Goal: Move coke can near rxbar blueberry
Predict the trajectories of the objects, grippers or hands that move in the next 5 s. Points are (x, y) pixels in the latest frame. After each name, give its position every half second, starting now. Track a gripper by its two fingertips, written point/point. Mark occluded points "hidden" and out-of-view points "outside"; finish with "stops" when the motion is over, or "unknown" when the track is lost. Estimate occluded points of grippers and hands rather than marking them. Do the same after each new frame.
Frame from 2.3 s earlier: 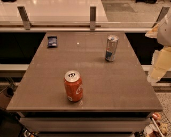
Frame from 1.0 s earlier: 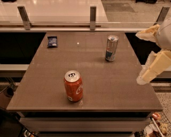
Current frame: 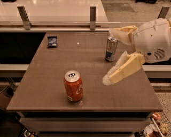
robot gripper with yellow fingers: (104, 81)/(110, 31) (94, 76)/(103, 28) (91, 75)/(100, 27) (88, 84)/(99, 42) (83, 90)/(96, 51) (78, 93)/(91, 57) (71, 94)/(85, 60) (64, 94)/(78, 65) (63, 87)/(71, 70) (62, 86)/(70, 70) (62, 86)/(70, 70)

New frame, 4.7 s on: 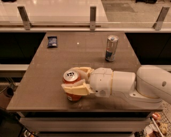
red coke can: (72, 85) (73, 82) (76, 73) (81, 49) (77, 34) (71, 25) (65, 23) (65, 26) (66, 30) (66, 33) (67, 34)
robot gripper with yellow fingers: (62, 86)/(70, 70) (63, 82)/(71, 67) (66, 72)/(74, 58) (71, 46)/(79, 35) (67, 29)/(76, 20) (61, 19)/(71, 11) (56, 17)/(66, 10) (56, 20)/(66, 14) (56, 24)/(66, 20) (57, 27)/(66, 23) (59, 28)/(67, 24)

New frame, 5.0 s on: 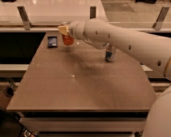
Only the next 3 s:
red coke can: (67, 34) (66, 34) (65, 36) (65, 36) (65, 36) (66, 36) (67, 37)
robot gripper with yellow fingers: (59, 28)/(67, 24) (57, 28)/(66, 25) (57, 30)/(66, 26) (57, 30)/(66, 26) (57, 30)/(66, 26) (55, 31)/(67, 26) (49, 34)/(73, 26)

